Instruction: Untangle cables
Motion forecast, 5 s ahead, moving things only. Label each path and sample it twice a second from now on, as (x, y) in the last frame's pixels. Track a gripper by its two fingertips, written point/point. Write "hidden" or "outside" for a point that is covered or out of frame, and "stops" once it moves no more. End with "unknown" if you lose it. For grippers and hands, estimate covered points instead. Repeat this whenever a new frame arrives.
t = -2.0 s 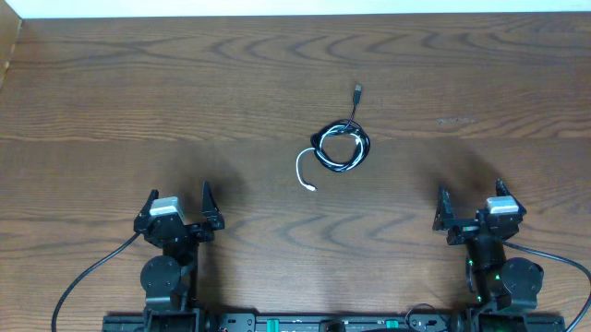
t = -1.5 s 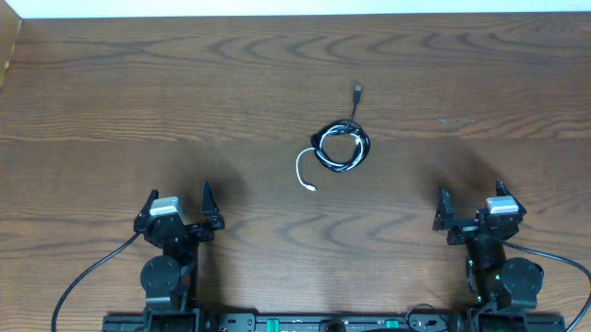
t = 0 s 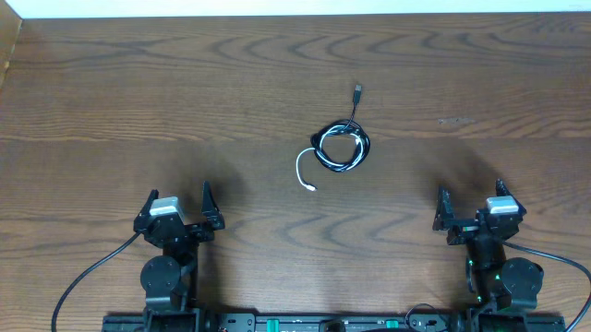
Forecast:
robot's left gripper: (161, 190)/(208, 184) (161, 190)/(208, 184) (161, 190)/(208, 183) (174, 186)/(221, 185) (188, 141)/(237, 146) (254, 110)/(298, 120) (277, 125)/(312, 132) (270, 134)/(299, 128) (305, 144)/(323, 138) (316, 148)/(329, 144) (321, 151)/(323, 151)
robot's right gripper: (440, 187)/(493, 182) (440, 187)/(493, 182) (439, 187)/(491, 182) (423, 193)/(468, 183) (422, 169)/(465, 161) (423, 136)/(465, 138) (421, 141)/(462, 145) (423, 145)/(464, 149) (425, 151)/(467, 157) (424, 158)/(467, 165) (424, 158)/(467, 165)

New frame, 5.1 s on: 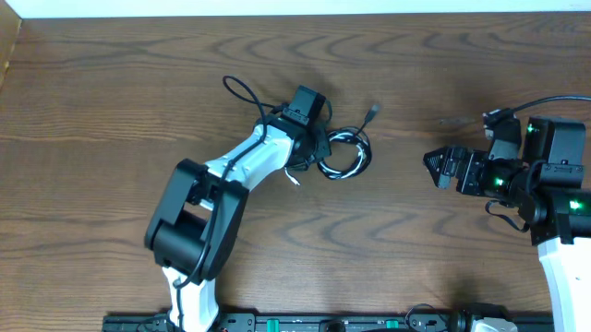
black cable: (346, 148) (365, 141) (365, 140) (362, 142) (361, 151) (358, 161) (350, 164) stops
white cable: (335, 156) (356, 146) (359, 144) (360, 150) (364, 160) (366, 171) (355, 178) stops
robot's left gripper: (320, 152)/(321, 152) (341, 126)/(343, 126) (344, 123)/(346, 123) (350, 125)/(351, 125) (335, 118)/(337, 118) (314, 152)/(318, 152) (308, 163)/(323, 161) (329, 160)/(342, 161) (339, 159)/(353, 160) (333, 179)/(347, 178) (339, 189)/(346, 187)
robot's right gripper: (425, 157)/(467, 164) (422, 142)/(441, 145) (373, 152)/(398, 161) (376, 161)/(400, 172) (377, 173)/(401, 184) (379, 181)/(392, 185) (369, 185)/(387, 190) (386, 160)/(411, 165) (394, 160)/(425, 167) (395, 164)/(427, 171) (395, 165)/(427, 172)

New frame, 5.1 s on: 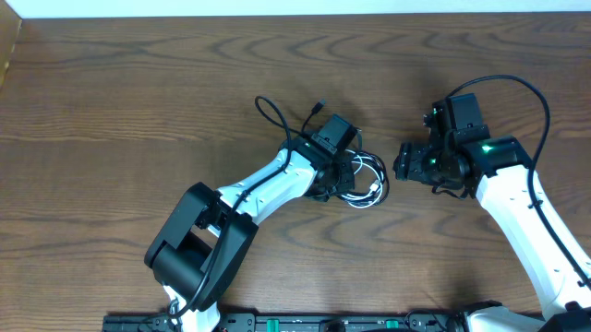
black cable: (351, 165) (353, 165) (353, 164) (354, 164) (358, 169) (359, 170) (362, 169) (367, 169) (371, 169) stops
white cable: (356, 179) (358, 179) (358, 179) (358, 180) (359, 182) (359, 183) (363, 184) (370, 185) (376, 186) stops
robot's left gripper: (340, 188)/(347, 187) (345, 195)/(353, 194) (337, 191)/(349, 190) (340, 186)/(342, 186) (347, 154)/(349, 154) (320, 160)/(325, 159) (318, 161)/(325, 159) (318, 167)/(328, 165) (321, 170)/(330, 168) (336, 173)/(355, 170) (343, 185)/(361, 181)
robot's right gripper: (395, 165)/(427, 172) (395, 165)/(427, 172) (395, 165)/(428, 172) (394, 165)/(428, 172) (390, 157)/(421, 162) (361, 149)/(380, 145) (355, 161)/(355, 161) (398, 173)/(398, 173) (381, 154)/(395, 157) (385, 162)/(423, 172) (389, 164)/(427, 175)

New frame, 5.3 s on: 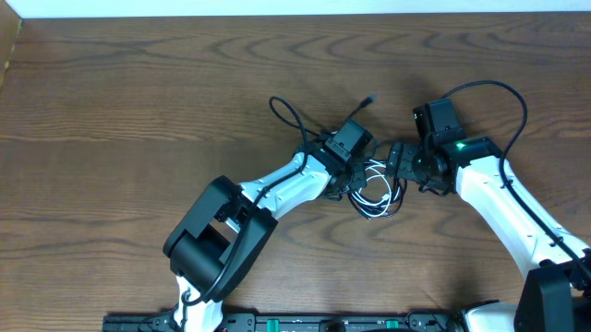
black cable: (369, 174) (340, 163) (326, 160) (324, 163) (344, 167) (363, 169) (362, 168) (362, 165) (361, 162) (367, 161) (382, 165)
white cable: (375, 189) (344, 174) (334, 169) (334, 169) (348, 177) (363, 185) (366, 184) (365, 176) (364, 169) (371, 168) (389, 176)
robot's left gripper: (352, 182)/(354, 182) (338, 154)/(340, 154) (327, 127)/(329, 127) (333, 127)/(335, 127) (328, 123)/(329, 123) (242, 89)/(243, 89) (281, 118)/(283, 118) (297, 123)/(319, 123) (330, 130)/(346, 132) (357, 131)/(367, 136) (341, 104)/(343, 104)
robot's right gripper: (390, 165)/(428, 176) (367, 154)/(400, 159) (355, 144)/(382, 144) (330, 137)/(350, 141) (331, 154)/(331, 154) (379, 167)/(379, 167) (361, 155)/(361, 155) (361, 138)/(361, 138) (359, 139)/(359, 139) stops

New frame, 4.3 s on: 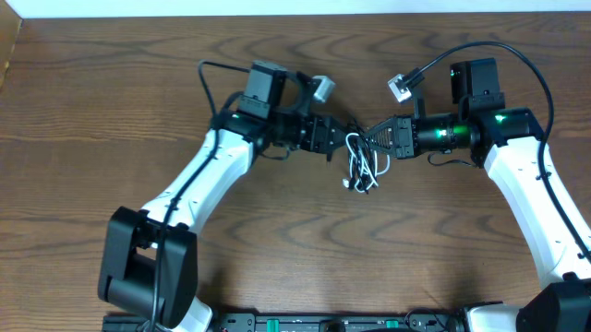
black cable: (361, 160) (376, 163) (390, 167) (387, 167) (368, 171) (362, 172) (360, 172) (362, 172) (363, 172) (340, 168) (346, 172)
white cable: (364, 164) (382, 173) (400, 182) (400, 184) (376, 182) (368, 183) (366, 184) (366, 184) (367, 184) (343, 178) (346, 172)
robot's left gripper: (344, 133)/(357, 137) (350, 117)/(351, 117) (336, 109)/(337, 109) (335, 130)/(337, 130) (337, 145)/(338, 145) (328, 161)/(331, 162) (314, 163)/(319, 162) (297, 156)/(305, 154) (296, 157)/(306, 154) (296, 158)/(308, 155) (321, 142)/(335, 142)
robot's right gripper: (359, 140)/(359, 140) (360, 141)/(360, 141) (394, 151)/(394, 151) (385, 152)/(407, 157) (354, 149)/(389, 152) (356, 159)/(381, 160) (345, 175)/(354, 175) (347, 185)/(351, 184) (349, 186)/(349, 186) (341, 151)/(341, 151) (353, 130)/(353, 130)

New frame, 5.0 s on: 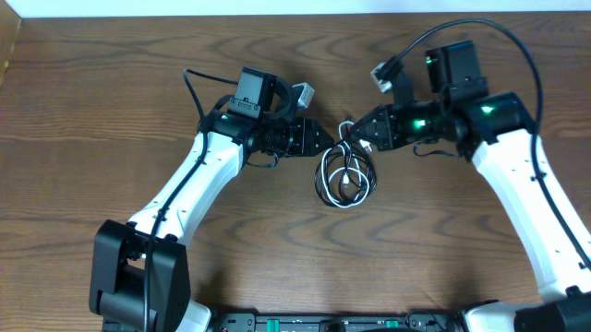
black cable: (346, 172) (342, 188) (338, 201) (338, 201) (338, 201) (337, 200) (341, 192) (332, 182) (308, 188) (302, 197) (301, 198)
white cable: (346, 172) (340, 191) (335, 206) (335, 206) (335, 206) (335, 205) (344, 200) (347, 193) (327, 193) (319, 197) (315, 198)
robot's left gripper: (321, 142)/(335, 142) (345, 147)/(365, 152) (351, 164)/(362, 166) (335, 174)/(352, 182) (347, 201)/(360, 212) (347, 198)/(359, 209) (344, 202)/(345, 203) (351, 139)/(353, 141) (330, 122)/(332, 123) (295, 177)/(297, 178) (287, 173)/(289, 173)
robot's right gripper: (353, 130)/(353, 130) (358, 126)/(358, 126) (359, 126)/(359, 126) (382, 132)/(392, 131) (386, 132)/(397, 132) (387, 135)/(398, 135) (389, 134)/(400, 134) (379, 137)/(390, 137) (332, 150)/(352, 150) (305, 168)/(323, 169) (294, 179)/(303, 180)

